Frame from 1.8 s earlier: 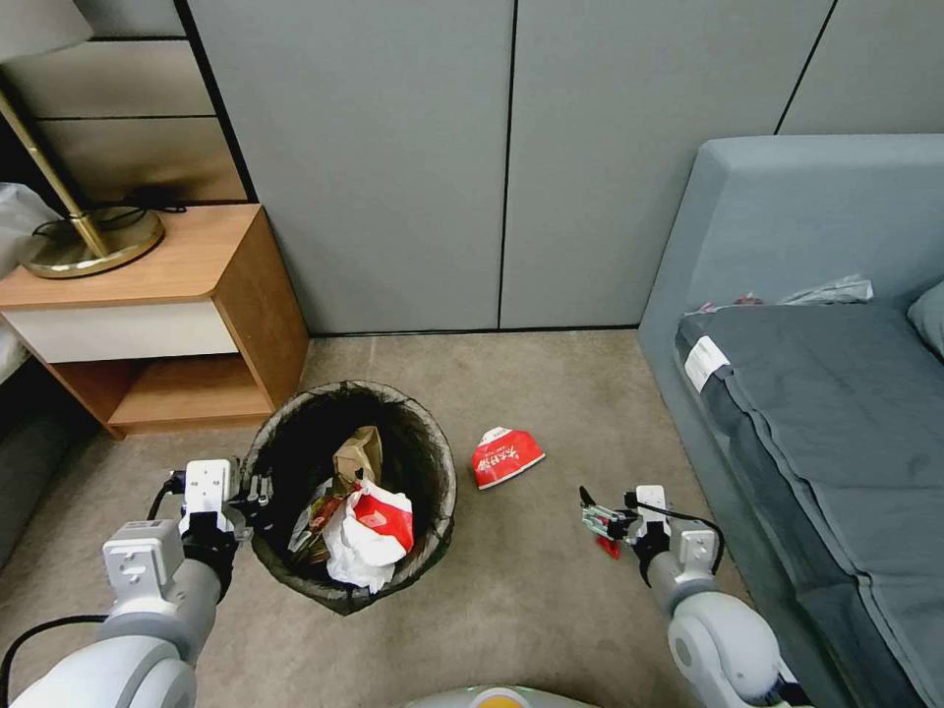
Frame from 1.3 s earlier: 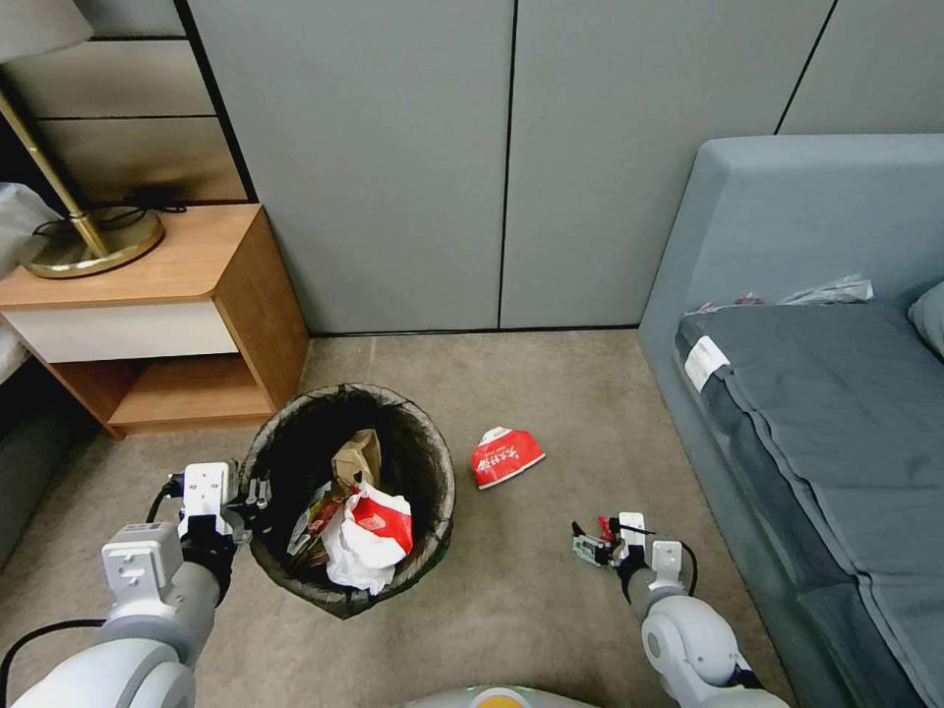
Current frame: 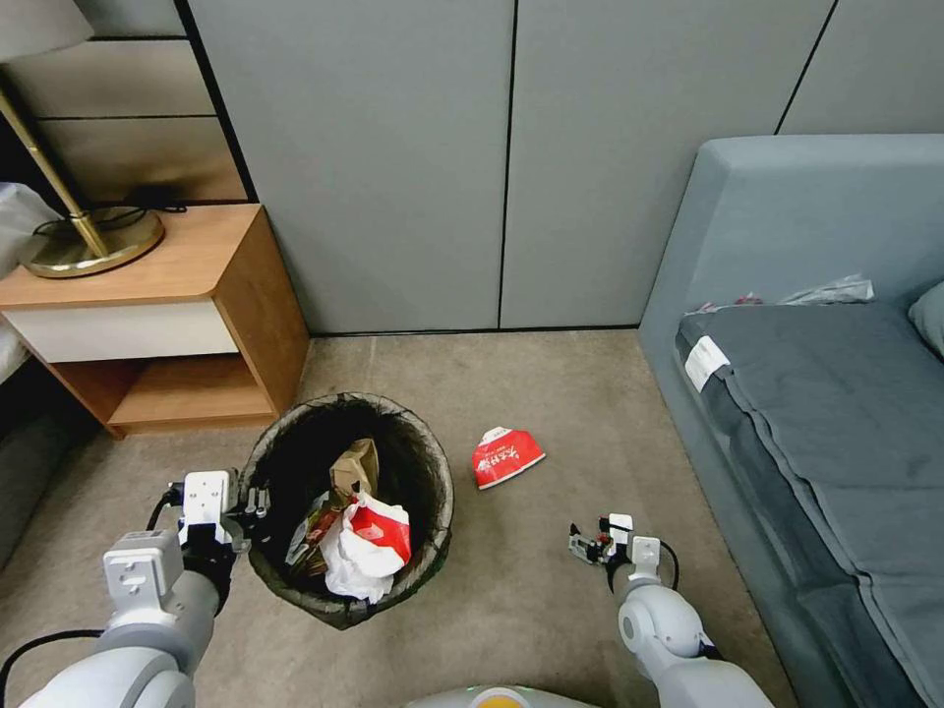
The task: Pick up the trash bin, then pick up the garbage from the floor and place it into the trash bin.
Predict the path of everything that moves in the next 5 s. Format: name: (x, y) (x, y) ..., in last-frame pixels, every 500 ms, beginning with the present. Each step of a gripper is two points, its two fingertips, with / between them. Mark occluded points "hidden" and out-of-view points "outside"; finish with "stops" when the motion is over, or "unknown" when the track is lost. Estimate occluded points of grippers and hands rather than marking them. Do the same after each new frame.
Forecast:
robot's right gripper: (621, 532)/(573, 526) (608, 529)/(585, 526) (598, 534)/(597, 534) (600, 524)/(599, 524) (612, 481)/(612, 481) (618, 479)/(617, 479) (620, 433)/(620, 433) (616, 394)/(616, 394) (636, 460)/(613, 460) (646, 499)/(597, 503) (633, 513)/(585, 521)

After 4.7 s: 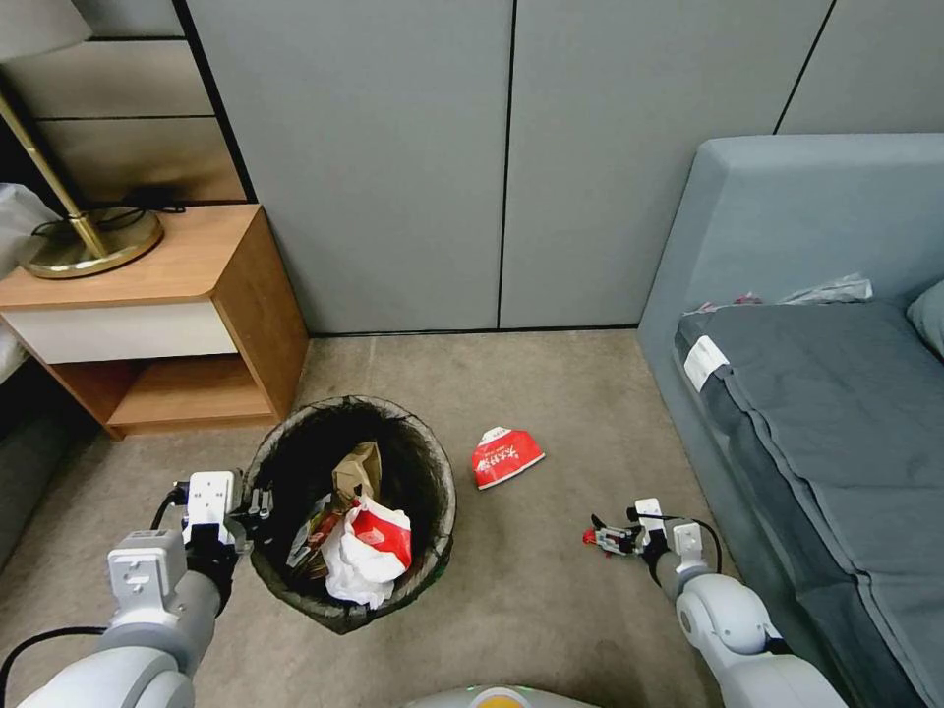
small red wrapper: (602, 541) (602, 541) (602, 541) (602, 541) (602, 541) hidden hidden hidden (549, 375) (465, 408) (380, 448)
robot's right gripper: (642, 510)/(593, 517) (626, 514)/(579, 523) (624, 527)/(576, 539) (624, 530)/(579, 540) (610, 535)/(589, 540) (607, 539)/(603, 540) (617, 524)/(617, 524) (624, 427)/(624, 427) (555, 365)/(555, 366) (458, 396)/(457, 397) (369, 445)/(369, 445)

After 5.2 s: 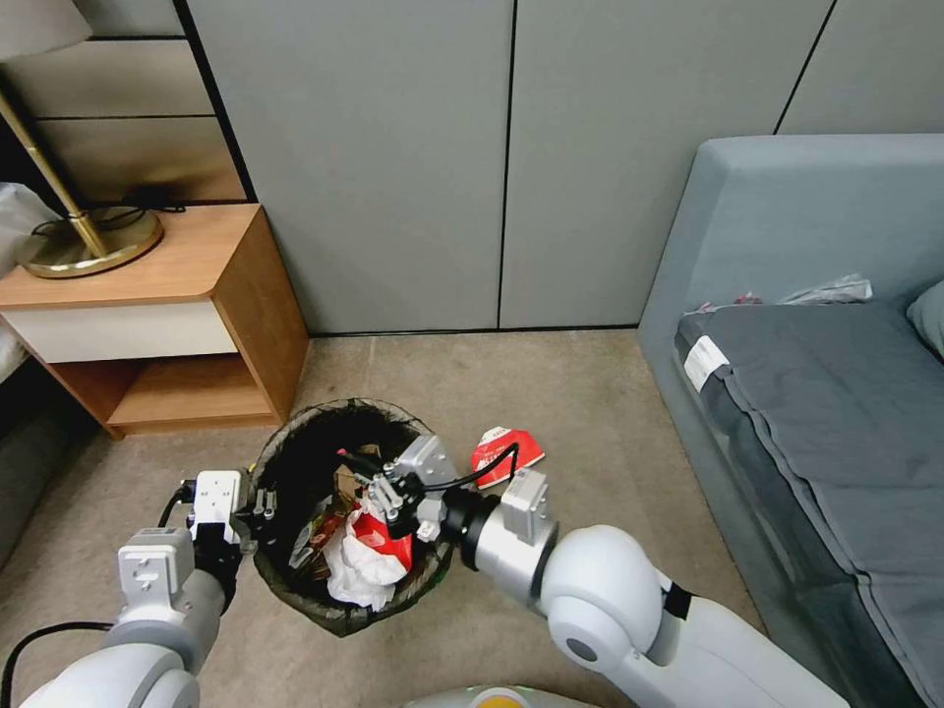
trash bin with black liner: (354, 515) (356, 513) (356, 513) (356, 514) (354, 513) (350, 513) (338, 514) (316, 513) (308, 512) (312, 511) (316, 511)
small red wrapper: (354, 462) (344, 475) hidden (363, 522) (362, 520) (358, 520) (347, 520) (326, 517) (318, 516) (323, 516) (327, 515)
red and white paper packaging: (506, 457) (506, 457) (506, 457) (506, 457) (506, 457) (506, 457) (506, 457) (506, 457) (504, 463) (504, 475) (505, 489)
robot's left gripper: (269, 467)/(270, 467) (271, 465)/(272, 465) (271, 465)/(273, 465) (272, 466)/(274, 466) (274, 464)/(276, 464) (266, 467)/(268, 467) (251, 472)/(253, 472) (236, 470)/(237, 470) (217, 469)/(219, 469) stops
robot's right gripper: (346, 457)/(346, 458) (335, 463)/(322, 476) (364, 442)/(315, 487) (399, 399)/(333, 455) (497, 348)/(427, 387) (620, 355)/(544, 379) (660, 412)/(582, 428) (659, 414)/(582, 428) (657, 416)/(581, 429) (654, 418)/(578, 431) (646, 419)/(571, 431)

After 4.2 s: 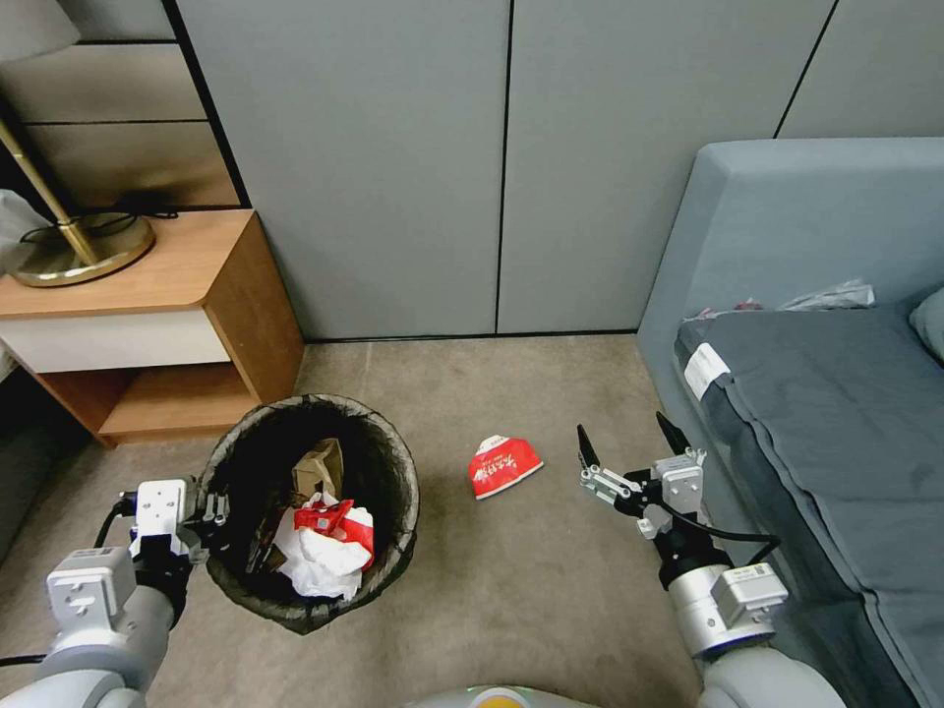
red and white paper packaging: (503, 466) (504, 480) (505, 494) (506, 500) (506, 500) (506, 500) (506, 500) (505, 500) (502, 499) (503, 497) (512, 487)
robot's right gripper: (657, 416)/(581, 429) (652, 419)/(576, 432) (634, 423)/(564, 433) (577, 452)/(520, 458) (560, 473)/(509, 473) (549, 481)/(501, 475) (534, 488)/(487, 480) (527, 492)/(480, 484) (519, 494)/(473, 486) (510, 491)/(486, 486) (505, 487)/(503, 487)

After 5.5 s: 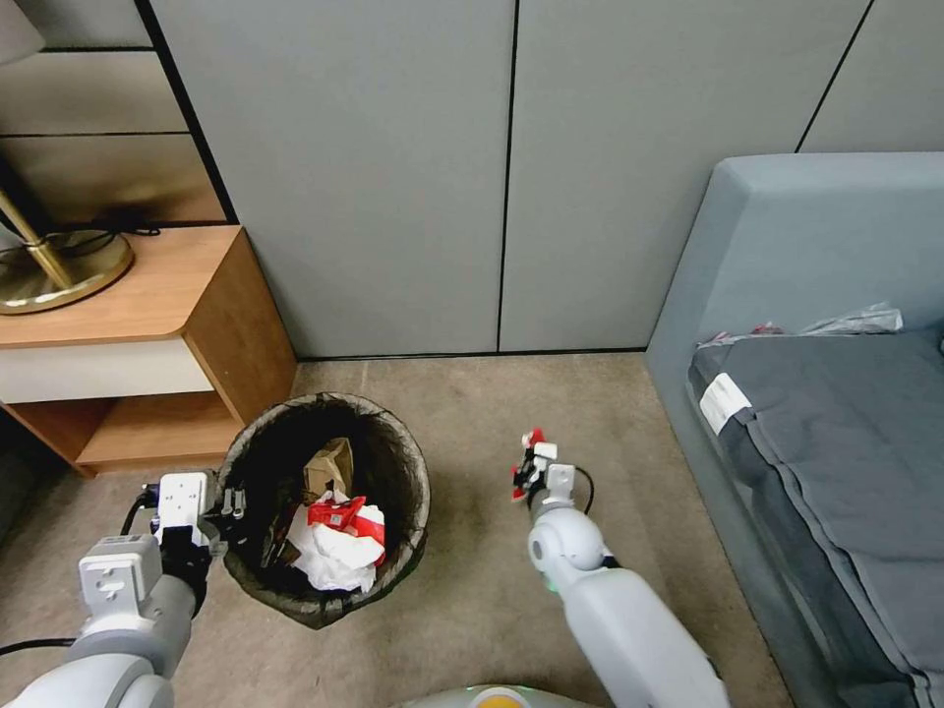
red and white paper packaging: (528, 465) (518, 364) (448, 377) (342, 464) (306, 505) (326, 493) (350, 472) (360, 469) stops
robot's right gripper: (532, 447)/(531, 447) (519, 354)/(519, 355) (433, 361)/(432, 361) (334, 456)/(334, 457) (298, 492)/(298, 493) (323, 468)/(291, 489) (353, 452)/(282, 499) (406, 410)/(336, 454) (479, 382)/(406, 423) (620, 392)/(543, 410) (650, 407)/(572, 417)

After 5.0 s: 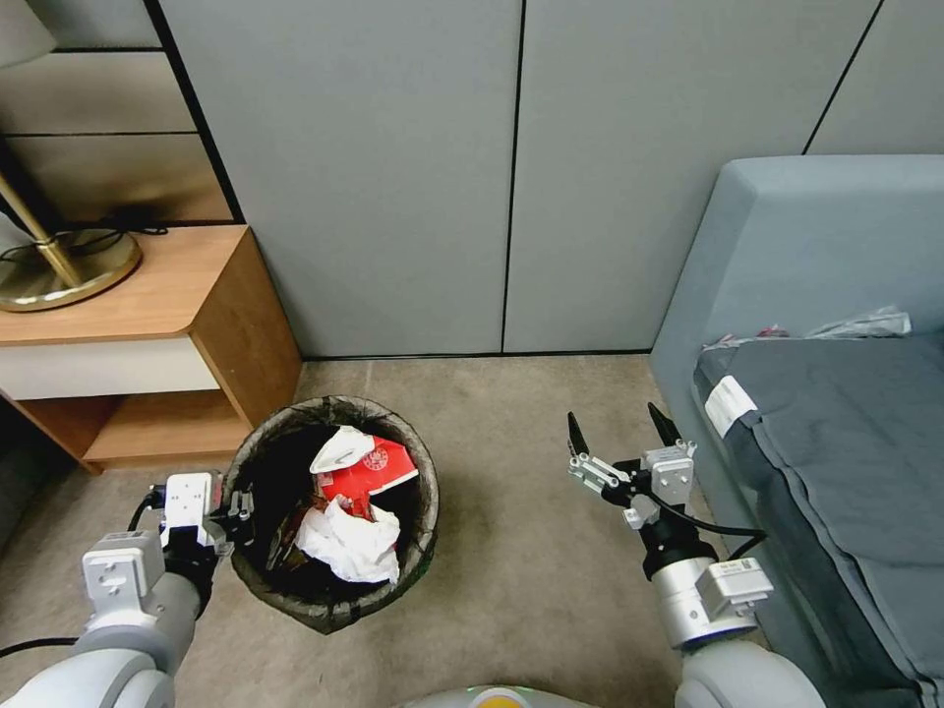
robot's right gripper: (650, 407)/(572, 417) (657, 418)/(581, 424) (649, 422)/(575, 428) (648, 429)/(574, 433) (643, 432)/(569, 436) (642, 433)/(568, 436) (642, 433)/(569, 436) (642, 432)/(569, 434) (608, 432)/(547, 432) (562, 439)/(510, 441) (558, 466)/(509, 467)

